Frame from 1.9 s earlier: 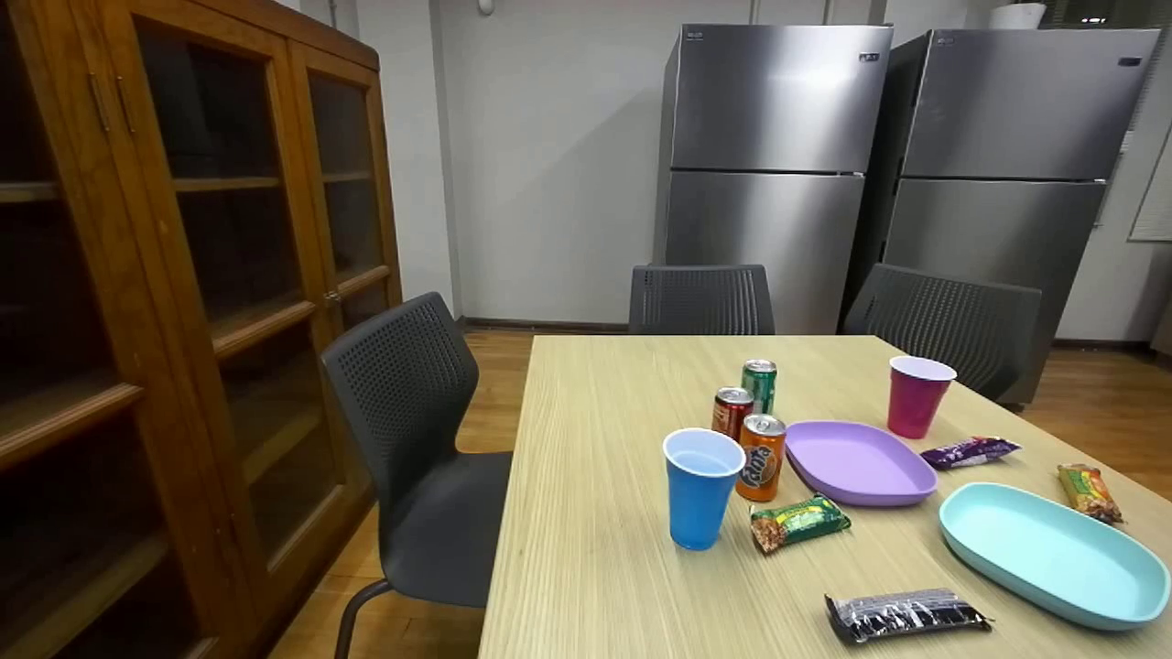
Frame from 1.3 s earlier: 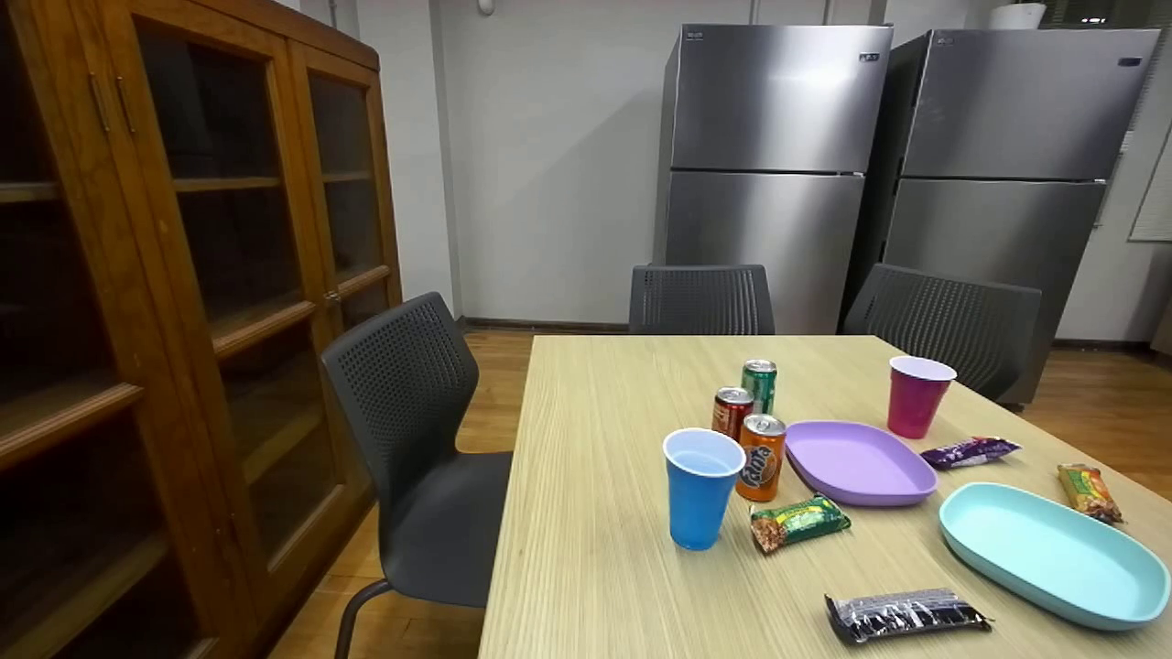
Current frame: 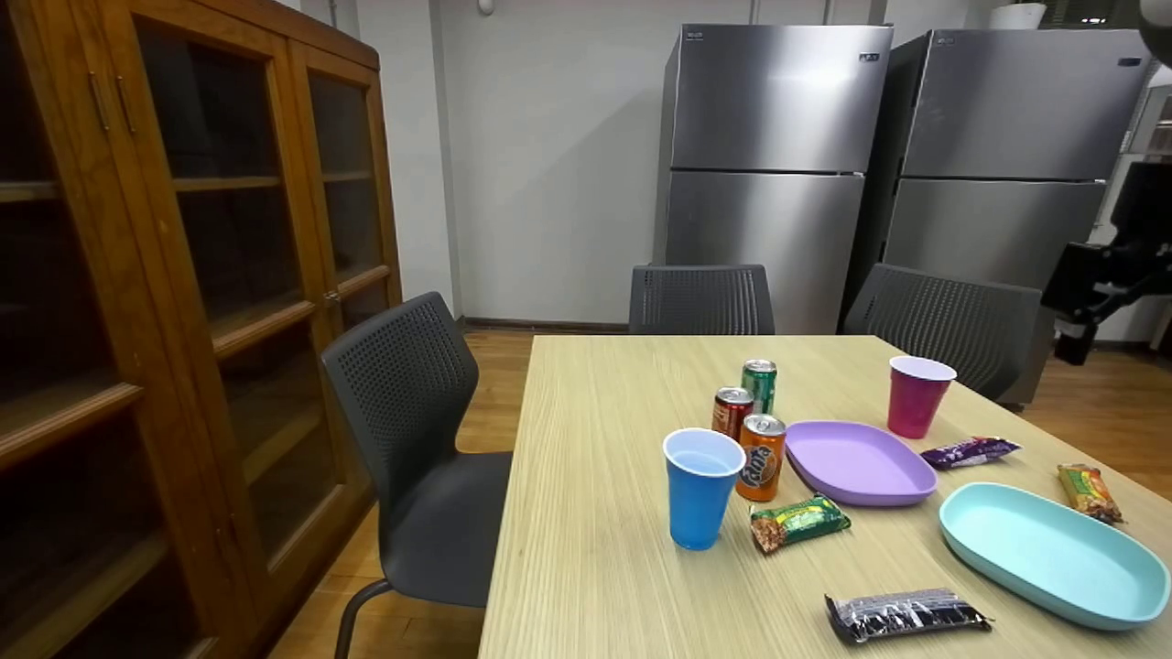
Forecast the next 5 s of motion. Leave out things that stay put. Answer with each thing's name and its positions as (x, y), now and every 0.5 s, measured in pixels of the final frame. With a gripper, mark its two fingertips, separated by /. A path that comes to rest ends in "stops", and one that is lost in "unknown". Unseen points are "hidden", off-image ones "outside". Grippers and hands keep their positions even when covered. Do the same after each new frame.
gripper: (1163, 358)/(1073, 364) (1083, 369)/(1004, 378) (1053, 367)/(976, 378) (1053, 367)/(976, 378) (1015, 383)/(942, 394) (963, 429)/(896, 443) (951, 466)/(879, 478) (917, 489)/(838, 491) (892, 503)/(811, 497) (867, 515)/(788, 503) (850, 512)/(774, 495)

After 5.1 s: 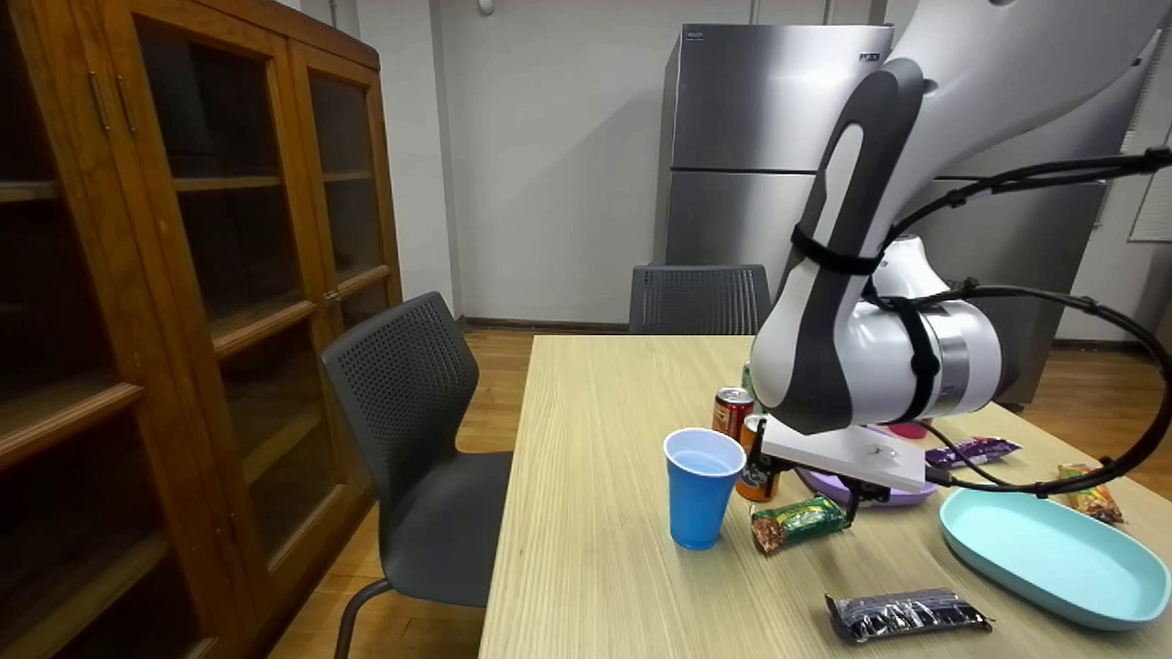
green granola bar packet: (800, 525) (800, 525) (798, 525) (798, 523) (827, 518) (895, 506) (968, 494) (1014, 488) (1027, 498) (1019, 507) (1004, 514)
gripper: (845, 513)/(771, 495) (836, 520)/(762, 502) (835, 528)/(768, 512) (812, 527)/(783, 520) (837, 527)/(806, 519) (908, 511)/(873, 501) (989, 502)/(951, 489) (1037, 497)/(997, 483) (1061, 504)/(1022, 491) (1025, 522)/(990, 511) (1034, 520)/(966, 499)

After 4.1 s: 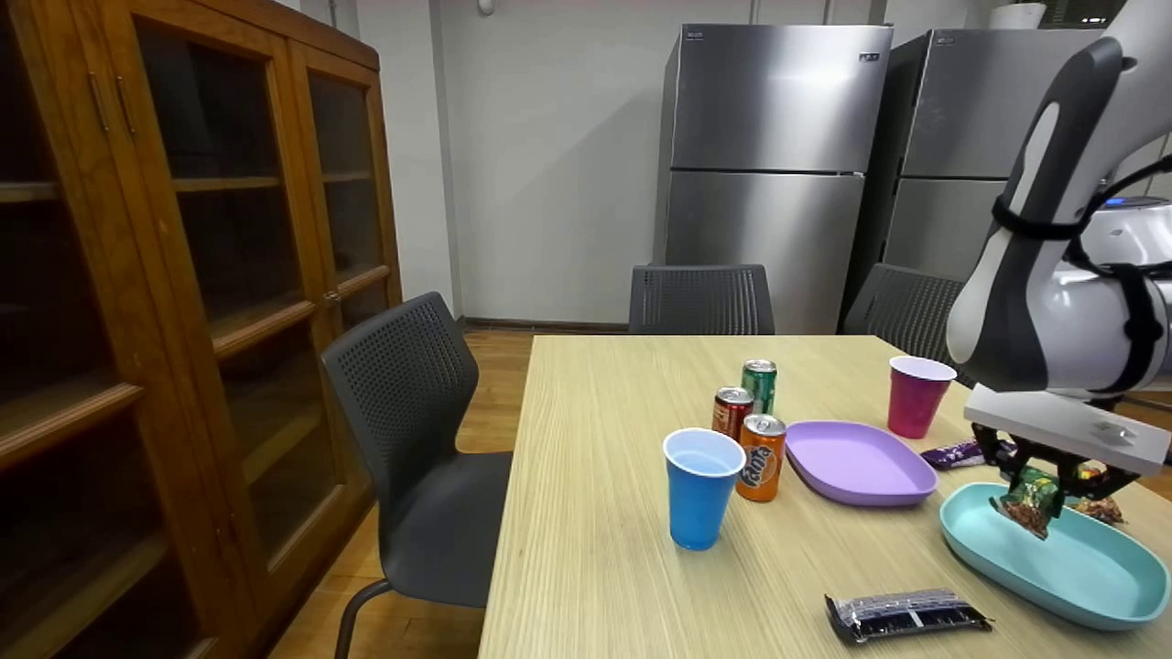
green granola bar packet: (1029, 502) (1015, 509) (1000, 516) (989, 522) stops
orange granola bar packet: (1088, 492) (1088, 492) (1088, 492) (1088, 492) (1088, 492) (1088, 492) (1088, 492) (1088, 492) (1088, 492) (1083, 483) (1078, 470)
gripper: (1054, 510)/(1017, 498) (1020, 525)/(984, 514) (1042, 507)/(961, 486) (1069, 448)/(978, 430) (1078, 444)/(986, 424) (1120, 461)/(1022, 439) (1137, 483)/(1038, 458) (1134, 494)/(1040, 468) (1130, 498)/(1040, 474) (1111, 502)/(1041, 482) (1096, 487)/(1058, 475)

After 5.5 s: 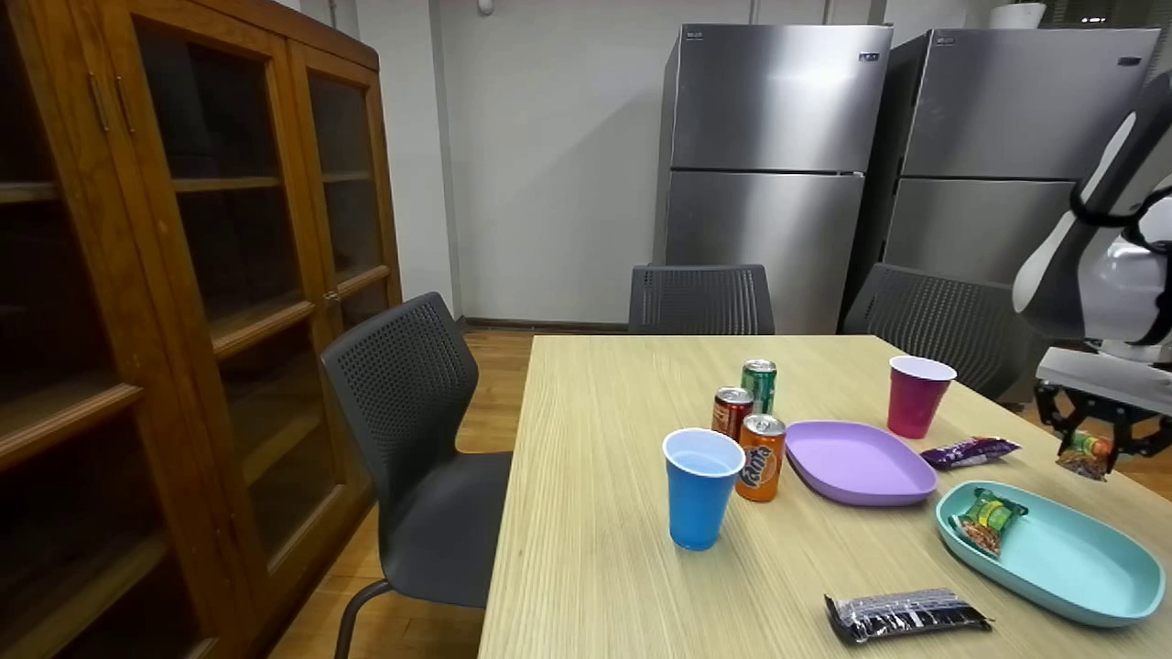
orange granola bar packet: (1086, 454) (1086, 480) (1053, 509) (1032, 517) (1037, 530) (1044, 543) (1049, 555) stops
gripper: (1107, 469)/(1067, 457) (1108, 495)/(1064, 480) (1076, 523)/(1031, 507) (1059, 534)/(1015, 516) (1064, 553)/(1019, 534) (1095, 523)/(1005, 483) (1097, 466)/(1014, 426) (1076, 449)/(1006, 411) (1048, 465)/(983, 428) (1022, 467)/(962, 433) (1008, 471)/(954, 441)

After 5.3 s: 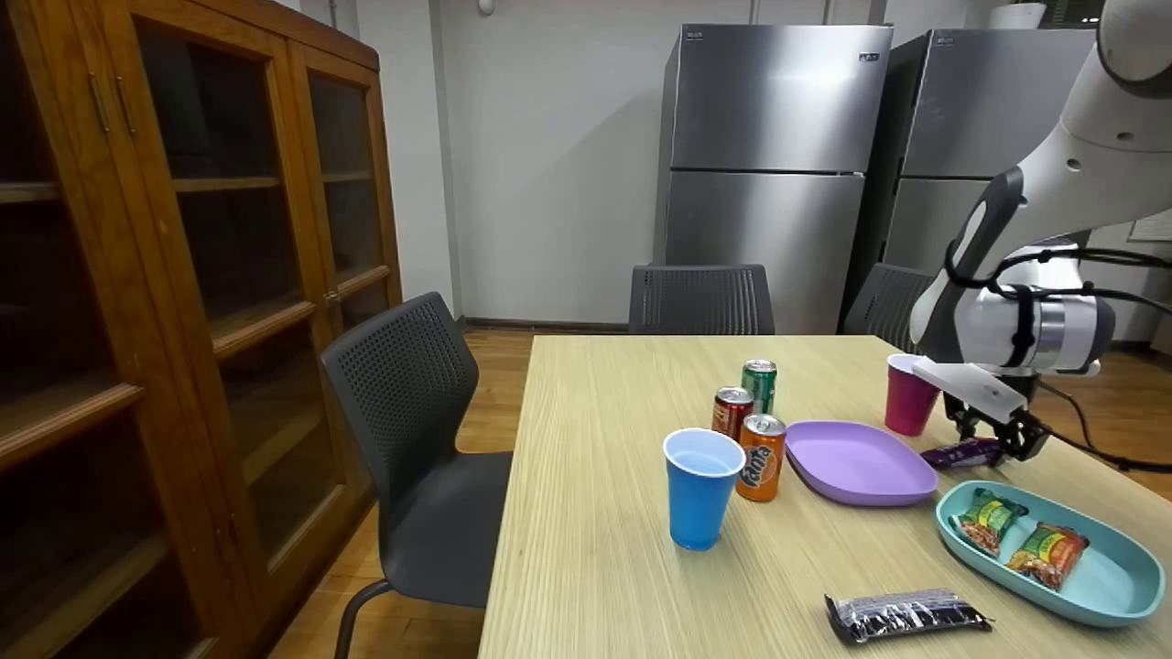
purple snack bar: (967, 452) (982, 452) (1011, 449) (1054, 459) (1097, 500) (1076, 504) (1054, 509) (1032, 513) (1029, 522) stops
gripper: (999, 467)/(966, 448) (1006, 463)/(988, 454) (1041, 459)/(1028, 452) (1087, 471)/(1071, 463) (1133, 512)/(1113, 503) (1133, 539)/(1112, 530) (1097, 527)/(1078, 519) (1066, 519)/(1048, 512) (1068, 527)/(1030, 510) (1089, 512)/(1004, 476) (1097, 512)/(999, 474)

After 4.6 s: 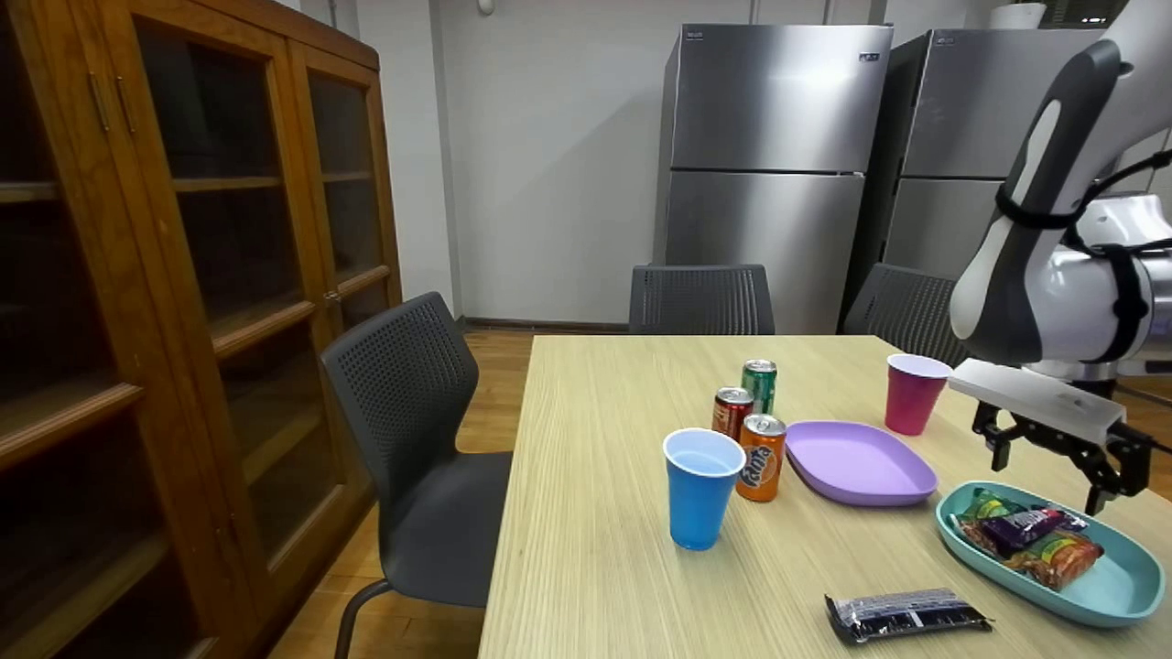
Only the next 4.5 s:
black and silver snack bar: (906, 615) (906, 615) (906, 615) (906, 615) (906, 615) (906, 615) (906, 615) (906, 615) (902, 613) (883, 567)
gripper: (1092, 509)/(1002, 471) (1095, 514)/(995, 476) (1074, 527)/(966, 487) (1078, 533)/(970, 494) (1038, 550)/(933, 516) (994, 573)/(892, 538) (968, 602)/(868, 555) (951, 634)/(853, 581) (933, 637)/(854, 590) (882, 591)/(858, 575)

